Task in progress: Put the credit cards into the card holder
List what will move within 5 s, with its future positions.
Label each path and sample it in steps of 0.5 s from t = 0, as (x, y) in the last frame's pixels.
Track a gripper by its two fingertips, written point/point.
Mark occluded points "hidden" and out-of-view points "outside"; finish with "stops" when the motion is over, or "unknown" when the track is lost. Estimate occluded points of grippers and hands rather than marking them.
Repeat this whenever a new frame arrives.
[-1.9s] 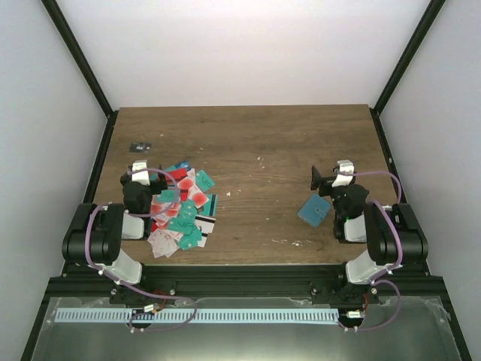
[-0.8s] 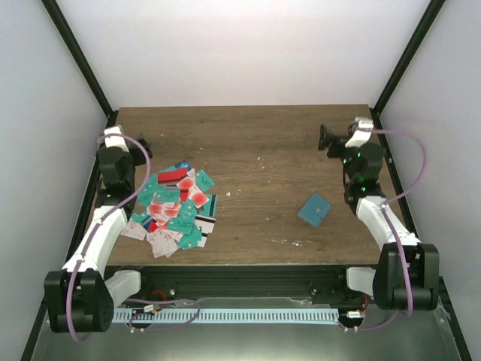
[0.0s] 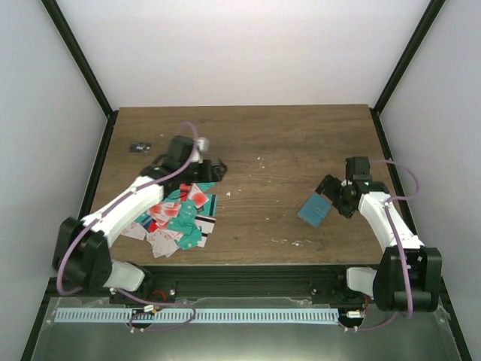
blue card holder: (314, 210) (314, 210) (313, 210) (310, 208) (304, 200) (285, 165) (273, 143) (272, 143) (266, 151) (260, 159) (257, 160)
robot's left gripper: (204, 170)/(226, 168) (272, 189)/(286, 192) (292, 202)/(303, 205) (305, 210)/(305, 210) (293, 202)/(294, 202) (271, 164)/(272, 164) (259, 152)/(260, 152) (258, 150)/(260, 150) (233, 147)/(237, 151) (242, 158)/(242, 162) (251, 163)/(251, 164)
robot's right gripper: (318, 188)/(338, 205) (318, 205)/(331, 217) (319, 212)/(329, 221) (317, 215)/(326, 223) (306, 194)/(323, 208) (301, 156)/(315, 166) (283, 150)/(284, 154) (274, 152)/(274, 152) (275, 158)/(274, 158) (266, 170)/(265, 170) (264, 173)/(263, 173)

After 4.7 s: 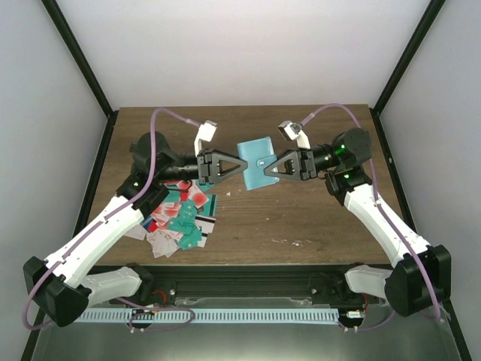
blue card holder: (258, 163) (256, 158) (254, 155) (253, 157) (249, 160) (248, 160) (248, 158) (249, 157) (250, 158) (252, 168) (256, 200)
robot's left gripper: (247, 163)/(247, 165) (254, 161)/(254, 161) (247, 154)/(248, 154) (246, 157)/(246, 157) (243, 159)/(244, 159) (242, 158)/(243, 158) (241, 156)/(242, 156) (244, 156)/(245, 156) (244, 156)/(245, 157) (247, 160)/(248, 161) (250, 200)/(251, 200)
robot's right gripper: (264, 172)/(263, 172) (264, 164)/(256, 158) (260, 156)/(274, 153) (246, 158)/(263, 153) (250, 158)/(261, 154) (286, 154)/(303, 154) (275, 160)/(289, 155) (260, 169)/(270, 163) (264, 160)/(268, 158) (266, 164)/(267, 164) (271, 208)/(272, 208)

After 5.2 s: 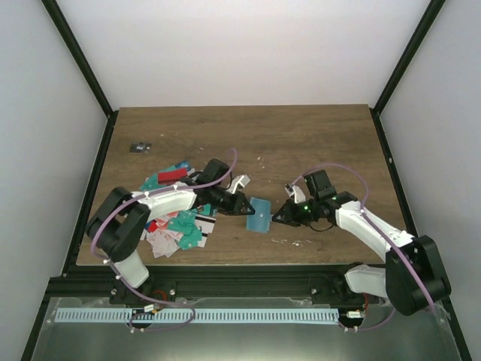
blue card holder: (259, 215) (262, 217) (262, 217) (262, 217) (261, 218) (260, 222) (260, 224) (266, 227) stops
robot's left gripper: (252, 212)/(253, 212) (242, 212)/(256, 213) (248, 210)/(262, 214) (250, 211)/(255, 212) (246, 217)/(246, 217) (245, 221)/(245, 221) (247, 228)/(248, 228) (250, 240)/(256, 236) (226, 218)/(240, 212) (179, 231)/(193, 219) (167, 220)/(173, 215)
robot's right gripper: (273, 219)/(273, 219) (272, 220)/(272, 220) (272, 220)/(273, 220) (276, 221)/(276, 222) (284, 225)/(284, 225) (278, 211)/(284, 213) (270, 225)/(276, 228) (275, 220)/(282, 223) (268, 198)/(275, 201) (230, 202)/(236, 204) (203, 221)/(211, 225)

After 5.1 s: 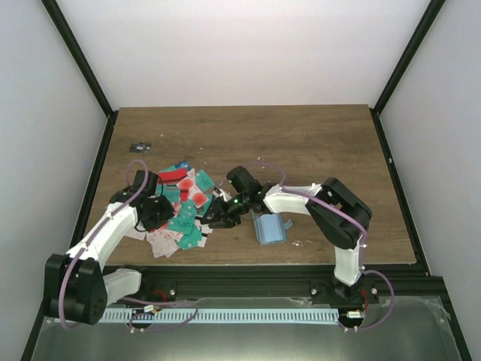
teal VIP credit card: (181, 225) (181, 225) (181, 225) (181, 225) (182, 222) (183, 217) (205, 167) (243, 141) (259, 125) (259, 125) (260, 129)
robot's left gripper: (167, 219)/(173, 215) (169, 222)/(172, 219) (170, 222)/(173, 221) (172, 223)/(174, 221) (173, 224)/(175, 222) (166, 202)/(174, 195) (168, 177)/(175, 169) (210, 156)/(215, 149) (247, 141)/(251, 136) (254, 129)/(254, 128) (256, 129)/(256, 129)
robot's right gripper: (201, 222)/(209, 226) (196, 223)/(204, 228) (190, 224)/(197, 228) (187, 223)/(192, 227) (188, 224)/(188, 224) (189, 217)/(190, 217) (213, 165)/(214, 166) (254, 147)/(254, 147) (269, 133)/(269, 133) (268, 133)/(268, 133) (268, 132)/(272, 142)

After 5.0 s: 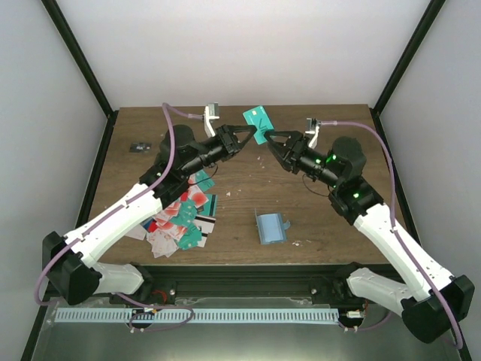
teal VIP credit card: (259, 125) (279, 179) (283, 214) (267, 225) (254, 226) (250, 231) (250, 233) (250, 230) (252, 227) stops
robot's left gripper: (255, 128)/(255, 128) (277, 186)/(278, 186) (282, 214)/(283, 214) (264, 225)/(265, 225) (252, 227)/(252, 227) (247, 232)/(247, 232) (247, 233)/(247, 233) (247, 229)/(248, 229) (249, 227)/(250, 227) stops
robot's right gripper: (267, 133)/(269, 142) (286, 172)/(298, 179) (292, 190)/(305, 195) (281, 212)/(290, 217) (274, 216)/(281, 220) (272, 221)/(279, 225) (278, 229)/(283, 232) stops

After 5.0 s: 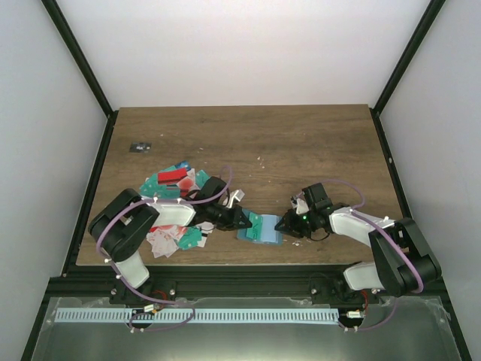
teal VIP credit card: (254, 226) (252, 225) (251, 226) (252, 226) (256, 225) (261, 227) stops
robot's left gripper: (251, 225)/(251, 225) (249, 223)/(249, 223) (248, 225)/(248, 225) (249, 225)/(250, 225) (252, 224)/(253, 224) (258, 226)/(258, 226) (261, 227)/(261, 227) (262, 228)/(264, 227) (258, 228)/(267, 226) (260, 225)/(260, 225) (257, 229)/(257, 229)

